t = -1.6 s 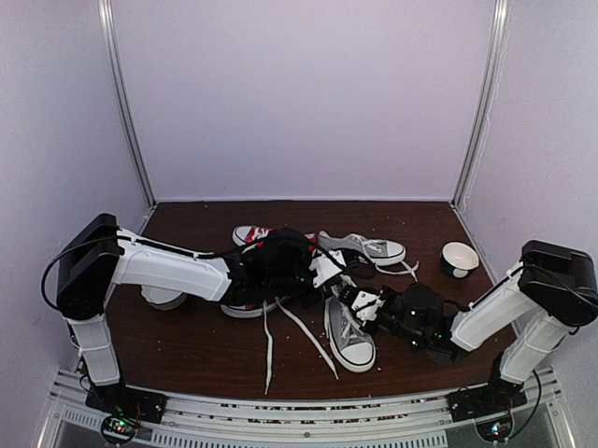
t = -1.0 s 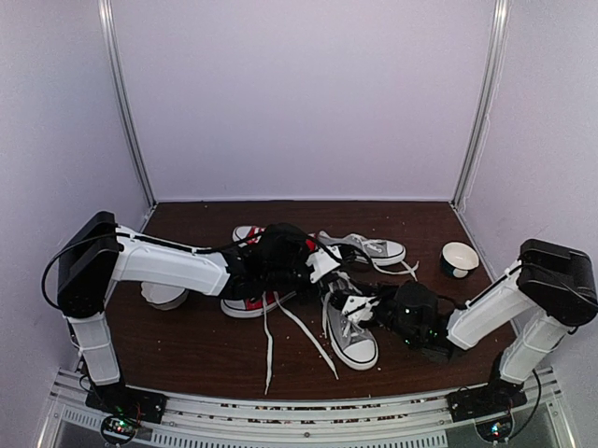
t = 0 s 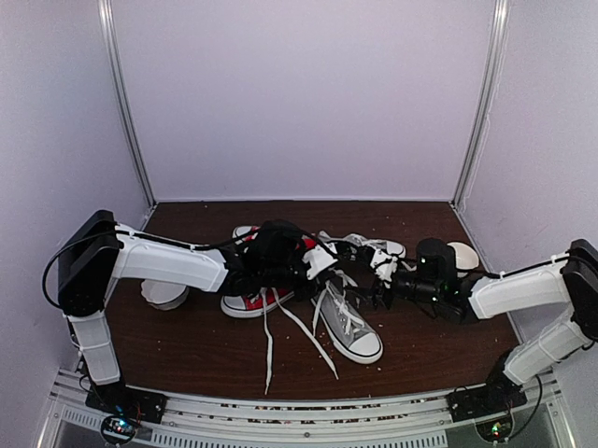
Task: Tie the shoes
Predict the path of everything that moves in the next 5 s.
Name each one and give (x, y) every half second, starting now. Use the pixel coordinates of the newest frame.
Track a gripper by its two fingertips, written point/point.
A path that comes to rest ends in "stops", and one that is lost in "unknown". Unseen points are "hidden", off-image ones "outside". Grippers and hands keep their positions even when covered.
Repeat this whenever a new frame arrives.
robot's left gripper: (332, 274)/(332, 274) (326, 274)/(326, 274) (332, 272)/(332, 272) (334, 272)/(334, 272) (329, 275)/(329, 275) (325, 265)/(328, 274) (328, 267)/(331, 279) (331, 280)/(331, 280) (327, 277)/(327, 277) (320, 278)/(320, 278) (319, 279)/(319, 279)
robot's right gripper: (345, 288)/(357, 261) (333, 283)/(341, 264) (337, 287)/(345, 270) (335, 274)/(338, 261) (338, 274)/(338, 274) (339, 269)/(339, 269) (339, 267)/(339, 267) (338, 266)/(338, 266) (346, 273)/(348, 266) (333, 282)/(334, 278) (324, 278)/(326, 275)

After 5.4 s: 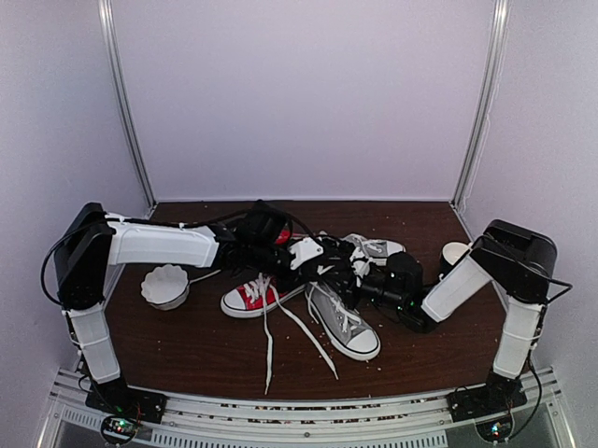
robot's left gripper: (319, 278)/(319, 278) (321, 274)/(321, 274) (322, 273)/(322, 273) (316, 269)/(316, 269) (323, 273)/(323, 273) (328, 271)/(328, 271) (333, 271)/(333, 271) (330, 274)/(330, 274) (316, 274)/(321, 299) (303, 291)/(307, 308) (305, 299)/(305, 299)
robot's right gripper: (323, 274)/(327, 270) (319, 272)/(325, 266) (323, 268)/(323, 268) (328, 279)/(328, 279) (330, 290)/(330, 290) (335, 280)/(335, 280) (345, 273)/(345, 273) (362, 278)/(362, 278) (363, 287)/(363, 287) (355, 286)/(355, 286) (358, 285)/(358, 285)

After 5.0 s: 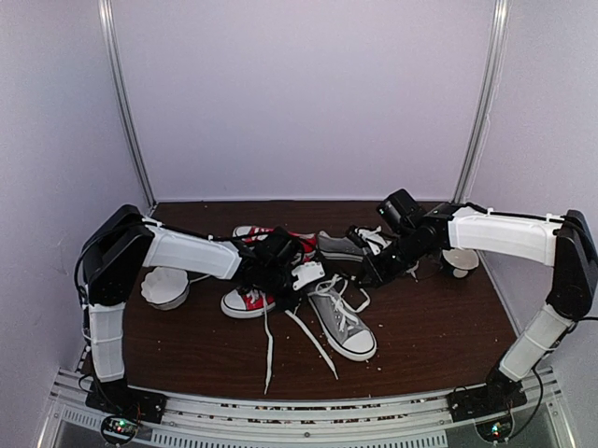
robot's left gripper: (305, 299)/(306, 299) (269, 282)/(269, 282) (227, 309)/(227, 309) (242, 303)/(242, 303) (310, 316)/(310, 316) (315, 323)/(315, 323) (255, 290)/(256, 290) (233, 283)/(233, 283) (236, 281)/(236, 281) (259, 270)/(259, 270) (275, 271)/(275, 271)
robot's right gripper: (357, 284)/(357, 284) (380, 292)/(380, 292) (393, 299)/(393, 299) (380, 307)/(380, 307) (359, 323)/(359, 323) (356, 331)/(356, 331) (382, 328)/(382, 328) (388, 325)/(388, 325) (386, 325)/(386, 325) (362, 329)/(362, 329) (353, 333)/(353, 333)

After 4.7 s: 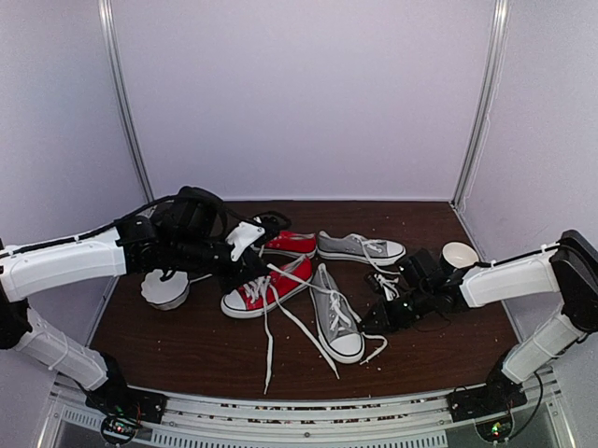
robot's left gripper: (268, 271)/(268, 271) (275, 271)/(275, 271) (282, 262)/(282, 262) (283, 250)/(283, 250) (281, 250)/(281, 250) (300, 314)/(301, 314) (313, 283)/(321, 307) (328, 275)/(337, 289) (332, 279)/(341, 290) (337, 282)/(340, 285) (337, 283)/(337, 283)
robot's right gripper: (358, 329)/(358, 329) (358, 329)/(359, 329) (351, 283)/(360, 275) (318, 282)/(324, 270) (321, 273)/(321, 273) (334, 268)/(334, 268) (335, 270)/(335, 270) (335, 265)/(335, 265) (336, 262)/(336, 262) (336, 263)/(336, 263) (343, 272)/(353, 273)

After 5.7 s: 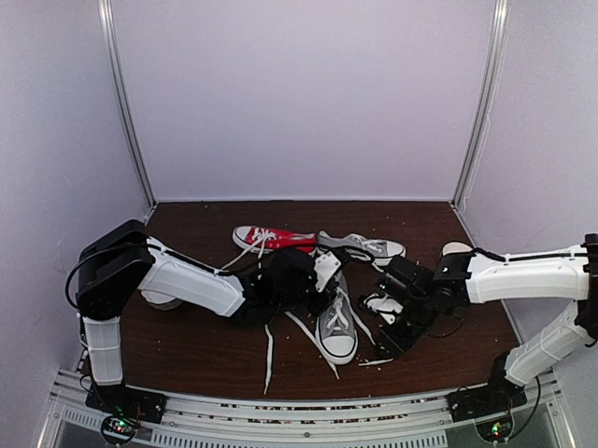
robot's left gripper: (336, 284)/(336, 284) (336, 283)/(336, 283) (336, 283)/(336, 283) (336, 283)/(336, 283) (336, 283)/(336, 283) (336, 283)/(336, 283) (336, 282)/(336, 282) (335, 282)/(335, 282) (335, 282)/(335, 282) (320, 257)/(337, 283) (281, 260)/(291, 270)
robot's right gripper: (378, 354)/(390, 343) (369, 372)/(378, 358) (378, 362)/(378, 362) (367, 259)/(367, 259) (302, 231)/(304, 231) (321, 219)/(331, 223) (328, 253)/(339, 256) (325, 259)/(334, 262) (332, 264)/(333, 264) stops

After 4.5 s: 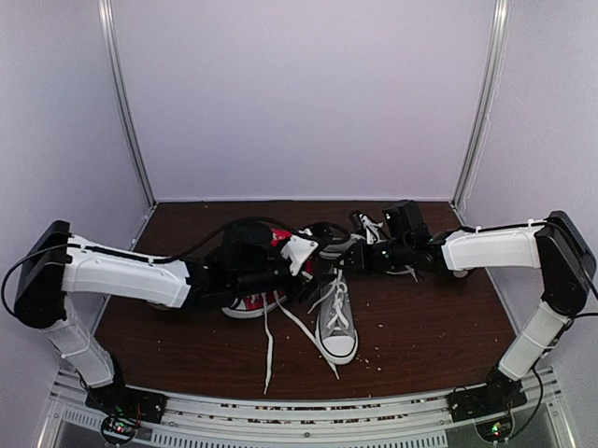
robot's left gripper: (318, 250)/(334, 275) (279, 266)/(289, 277) (281, 265)/(289, 272) (285, 274)/(285, 274) (281, 278)/(281, 278) (277, 276)/(284, 283) (284, 282)/(284, 282) (278, 284)/(278, 284) (284, 275)/(292, 283) (280, 279)/(286, 285) (281, 286)/(288, 291)

